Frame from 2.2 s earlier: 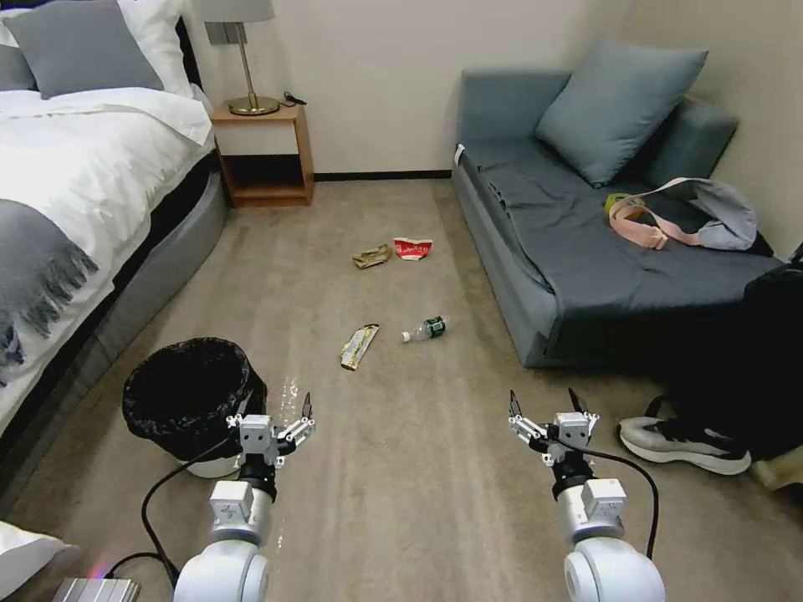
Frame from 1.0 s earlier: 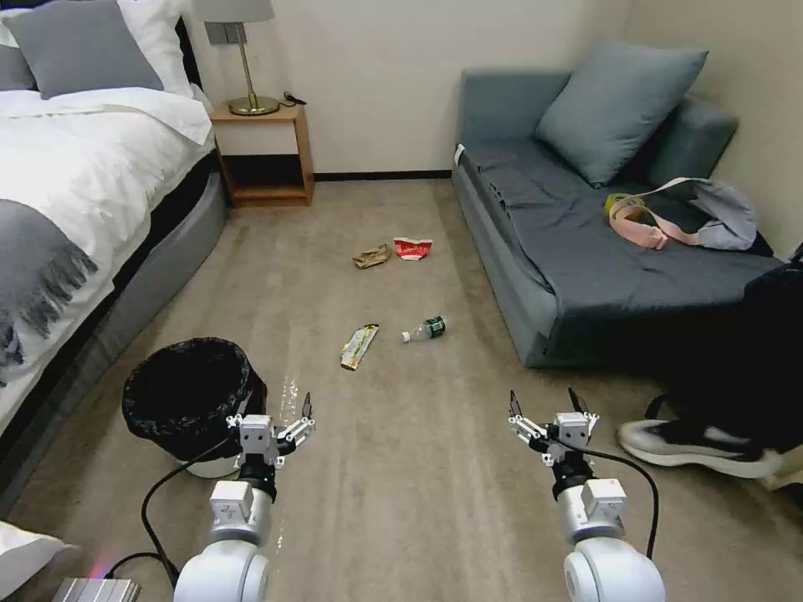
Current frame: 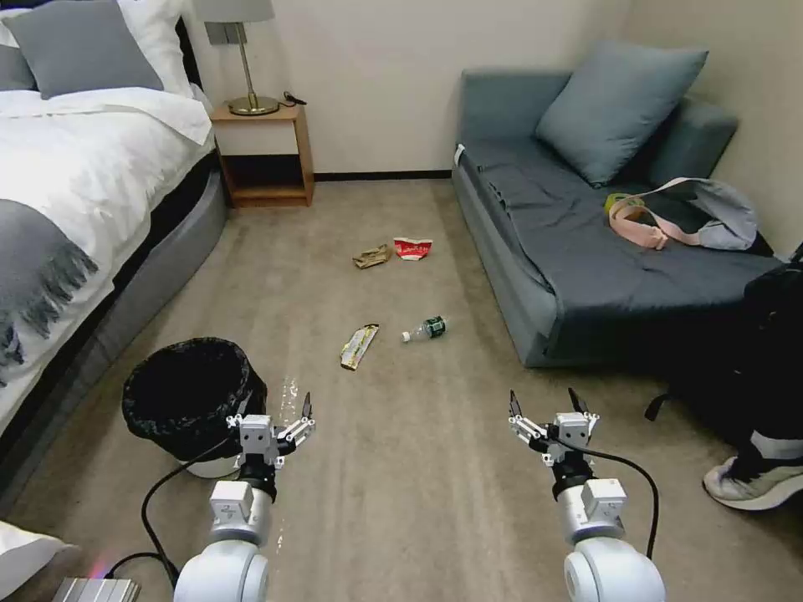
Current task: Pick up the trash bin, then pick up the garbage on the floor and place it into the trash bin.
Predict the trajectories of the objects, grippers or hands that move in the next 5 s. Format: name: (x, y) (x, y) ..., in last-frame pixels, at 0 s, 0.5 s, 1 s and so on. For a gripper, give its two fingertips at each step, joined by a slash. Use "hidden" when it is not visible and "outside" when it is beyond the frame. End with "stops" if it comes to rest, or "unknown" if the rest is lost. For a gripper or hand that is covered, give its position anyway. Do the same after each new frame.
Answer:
robot's left gripper: (253, 398)/(309, 399) (253, 398)/(309, 399) (253, 398)/(310, 399) (244, 389)/(303, 386) (224, 381)/(290, 370) (221, 383)/(286, 371) (159, 385)/(227, 370) (122, 391)/(192, 372) (90, 391)/(160, 371) (80, 388)/(148, 367) (84, 383)/(146, 363)
robot's right gripper: (571, 394)/(513, 396) (571, 394)/(513, 396) (573, 395)/(515, 396) (596, 401)/(534, 399) (635, 414)/(566, 408) (647, 413)/(576, 406) (642, 410)/(572, 403) (642, 411)/(572, 404) (640, 412)/(571, 406) stops

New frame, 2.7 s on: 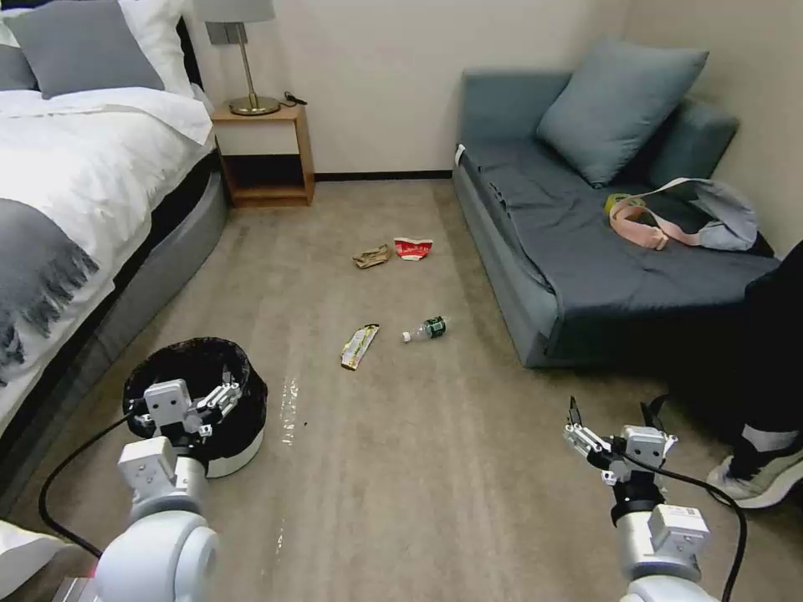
robot's left gripper: (193, 385)/(260, 372) (155, 386)/(224, 370) (110, 392)/(181, 372) (88, 390)/(158, 370) (75, 387)/(140, 366) (84, 390)/(144, 369) (98, 415)/(153, 392) (121, 419)/(160, 400) (139, 416)/(148, 411) (144, 415)/(146, 415) (147, 410)/(149, 409)
robot's right gripper: (647, 411)/(576, 404) (643, 410)/(573, 404) (641, 410)/(572, 404) (639, 412)/(570, 406) (637, 414)/(568, 409) (635, 419)/(567, 413) (626, 421)/(561, 417) (628, 426)/(564, 420) (632, 426)/(568, 420) (634, 426)/(569, 419) (631, 415)/(566, 414)

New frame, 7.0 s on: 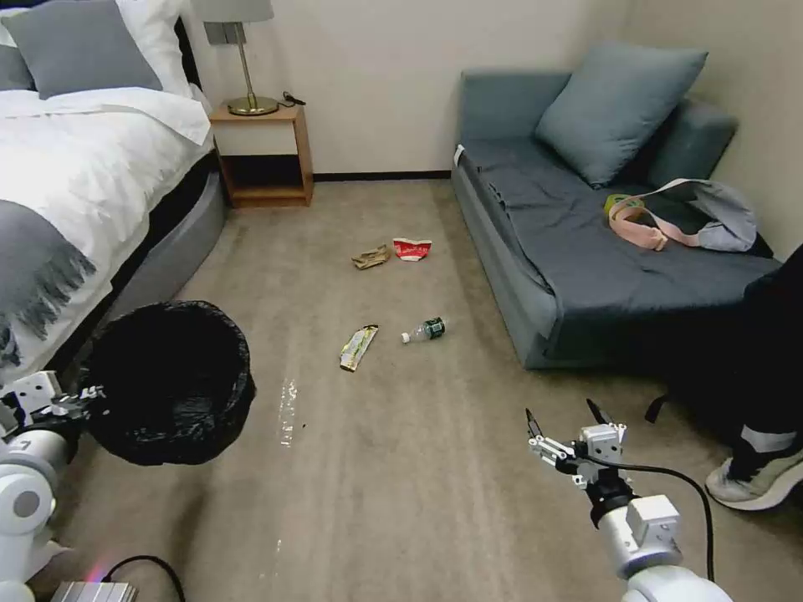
trash bin with black liner: (168, 383) (153, 376) (134, 369) (127, 367) (123, 365) (117, 367) (115, 368) (114, 369) (116, 372) (134, 377) (154, 376)
plastic bottle with green label: (427, 331) (428, 337) (429, 346) (430, 360) (432, 379) (434, 402) (436, 428) (440, 461) (441, 481) stops
silver and yellow wrapper: (359, 347) (359, 355) (359, 364) (358, 379) (354, 399) (352, 425) (347, 454) (344, 490) (342, 514) stops
robot's left gripper: (100, 384)/(101, 383) (85, 378)/(87, 378) (65, 373)/(66, 372) (56, 373)/(57, 372) (53, 372)/(54, 371) (47, 375)/(49, 374) (43, 376)/(45, 375) (42, 376)/(44, 375) (45, 378)/(46, 377) (59, 378)/(61, 378) (86, 377)/(87, 376)
robot's right gripper: (591, 405)/(530, 414) (587, 406)/(527, 416) (586, 407)/(526, 417) (586, 406)/(525, 416) (582, 406)/(523, 417) (580, 407)/(521, 417) (579, 406)/(520, 416) (579, 406)/(519, 417) (571, 409)/(513, 420) (558, 377)/(505, 399) (504, 367)/(469, 402)

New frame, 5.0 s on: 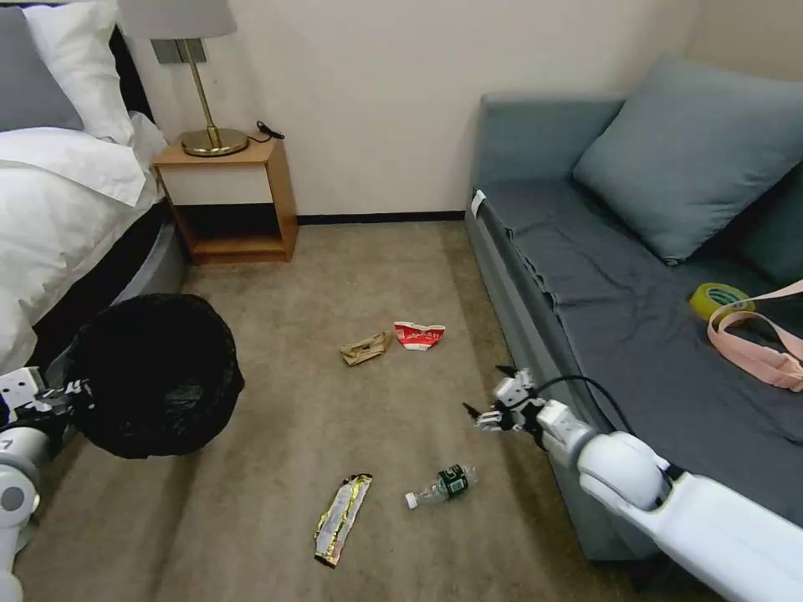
trash bin with black liner: (154, 376) (148, 378) (141, 373) (143, 373) (144, 380) (147, 383) (151, 384) (171, 386) (191, 389) (209, 391) (217, 389)
plastic bottle with green label: (443, 485) (443, 485) (443, 485) (443, 485) (442, 486) (441, 487) (441, 479) (437, 435) (396, 357) (218, 299) (118, 345)
robot's left gripper: (86, 377)/(87, 376) (81, 377)/(83, 376) (71, 374)/(72, 373) (73, 373)/(74, 373) (79, 383)/(80, 382) (78, 386)/(79, 385) (81, 385)/(82, 385) (100, 384)/(101, 384) (130, 389)/(131, 388) (154, 387)/(155, 387) (161, 385)/(162, 385)
robot's right gripper: (504, 367)/(469, 402) (424, 401)/(410, 447) (434, 444)/(434, 491) (451, 452)/(452, 496) (458, 453)/(461, 496) (445, 455)/(451, 497) (447, 466)/(452, 496) (455, 471)/(456, 481) (411, 354)/(409, 362) (223, 300)/(217, 311) (138, 363)/(130, 375)

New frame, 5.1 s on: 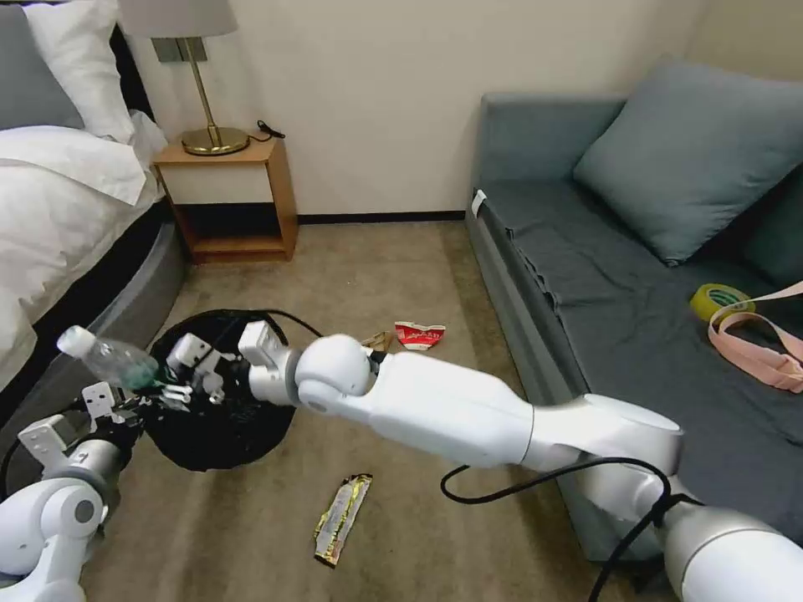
trash bin with black liner: (218, 389) (215, 388) (215, 389) (181, 392) (159, 394) (149, 400) (146, 403) (148, 404) (149, 406) stops
plastic bottle with green label: (115, 361) (168, 369) (213, 390) (201, 395) (181, 398) (172, 404) (167, 406) (170, 408) (172, 410) stops
robot's left gripper: (161, 385)/(163, 384) (160, 380)/(161, 380) (157, 382)/(158, 381) (117, 388)/(118, 388) (97, 391)/(98, 391) (85, 397)/(87, 397) (81, 400)/(82, 400) (86, 402)/(88, 401) (85, 404)/(86, 404) stops
robot's right gripper: (146, 376)/(138, 388) (203, 379)/(193, 397) (224, 361)/(201, 407) (271, 297)/(232, 332) (349, 409)/(313, 431) (372, 462)/(335, 478) (384, 480)/(349, 496) (371, 492)/(335, 510) (373, 500)/(337, 519) (362, 504)/(326, 525) (348, 506)/(311, 529)

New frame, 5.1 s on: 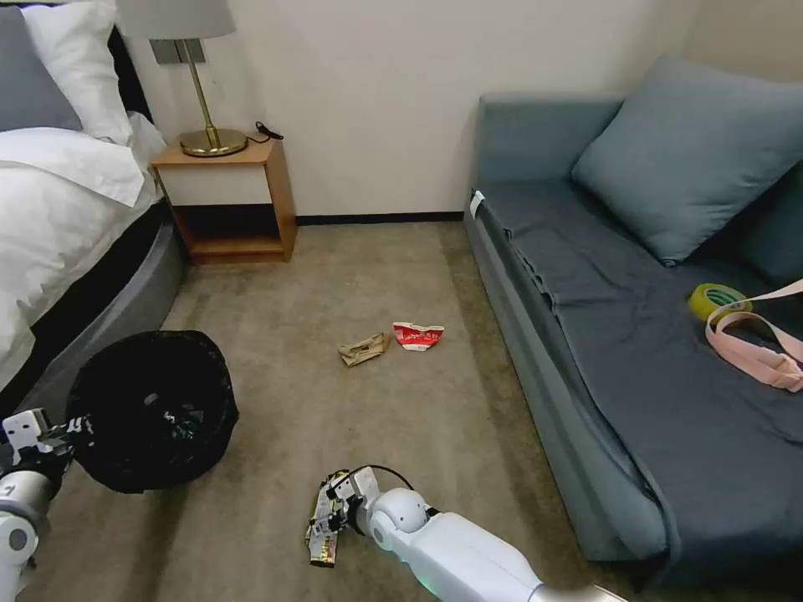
trash bin with black liner: (152, 411) (154, 412) (153, 415) (158, 413) (164, 411) (171, 409) (177, 406) stops
plastic bottle with green label: (173, 415) (175, 416) (173, 418) (178, 417) (184, 415) (191, 413) hidden hidden hidden (209, 404) (205, 404)
silver and yellow wrapper: (326, 518) (325, 517) (331, 510) (290, 446) (237, 368) (183, 290) (128, 365) (147, 400) (174, 409) (204, 433) (202, 434)
robot's left gripper: (89, 409)/(90, 409) (93, 409)/(94, 409) (90, 413)/(91, 412) (96, 410)/(97, 410) (105, 404)/(106, 404) (110, 404)/(111, 403) (119, 401)/(120, 400) (130, 398)/(131, 397) (129, 398)/(130, 397) (128, 399)/(129, 398) (122, 399)/(123, 398)
robot's right gripper: (347, 505)/(312, 528) (340, 508)/(324, 520) (332, 511)/(332, 511) (352, 443)/(352, 443) (337, 301)/(336, 301) (189, 286)/(189, 286) (121, 357)/(121, 357) (156, 398)/(151, 403) (199, 382)/(171, 409) (227, 359)/(182, 402) (299, 252)/(252, 289)

